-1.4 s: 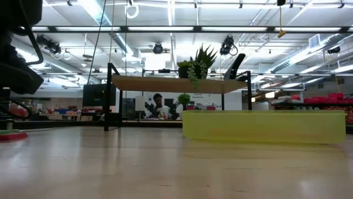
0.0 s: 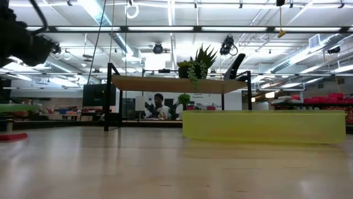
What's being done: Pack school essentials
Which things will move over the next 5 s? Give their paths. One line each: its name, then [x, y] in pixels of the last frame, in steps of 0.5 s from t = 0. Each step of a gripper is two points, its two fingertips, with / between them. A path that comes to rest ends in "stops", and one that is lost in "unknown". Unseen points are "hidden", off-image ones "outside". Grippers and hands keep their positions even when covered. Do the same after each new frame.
green scissors: [12, 108] [79, 105] [145, 102] [200, 93] [222, 98] [230, 107] [226, 123] hidden hidden hidden hidden
robot's left gripper: outside [37, 111]/[41, 108] [123, 116]/[128, 113] [188, 95]/[192, 92] [221, 104]/[222, 104] [216, 116]/[214, 118] [215, 122]/[212, 124] [211, 129]/[207, 132] [211, 113]/[207, 115] [187, 100]/[184, 100] [160, 97]/[155, 96]

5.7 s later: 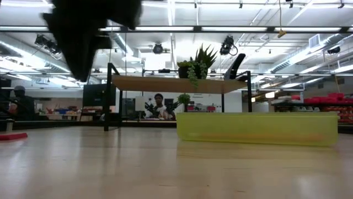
red eraser: [12, 137] [12, 137] [12, 137] [12, 137] [12, 137] [12, 137] [12, 137] [13, 137] [17, 130] [70, 111] [156, 89]
robot's left gripper: [84, 82]/[79, 80] [37, 85]/[32, 83] outside outside outside/[20, 117] outside/[27, 129] outside/[23, 141] [0, 142]/[10, 142] outside/[6, 136] [65, 106]/[70, 105] [152, 90]/[157, 87]

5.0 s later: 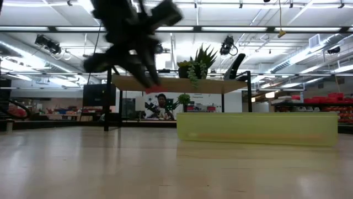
red eraser: [156, 89] [221, 98] [217, 107] [211, 119] [205, 131] stops
robot's left gripper: [152, 90]/[157, 87] [217, 98]/[222, 95] [215, 107]/[220, 104] [200, 113]/[208, 110] [194, 111]/[214, 103] [191, 84]/[203, 77] [193, 54]/[203, 45] outside outside outside outside

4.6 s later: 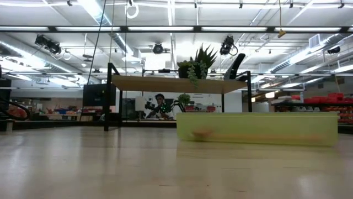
robot's right gripper: outside outside outside outside/[269, 9] outside/[297, 15] [326, 4]/[322, 32] outside outside outside outside outside/[345, 82]

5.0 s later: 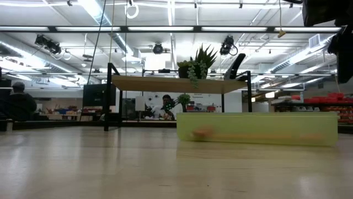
robot's right gripper: outside/[345, 82] outside outside outside outside outside outside outside outside outside outside

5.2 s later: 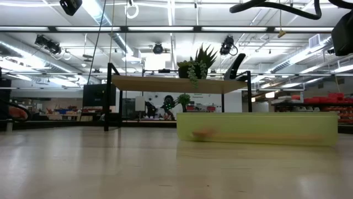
printed crayon box: hidden hidden hidden hidden hidden hidden hidden hidden hidden [296, 63] [287, 73]
robot's right gripper: outside outside outside outside outside outside outside outside outside [316, 78]/[312, 78] [259, 81]/[259, 81]

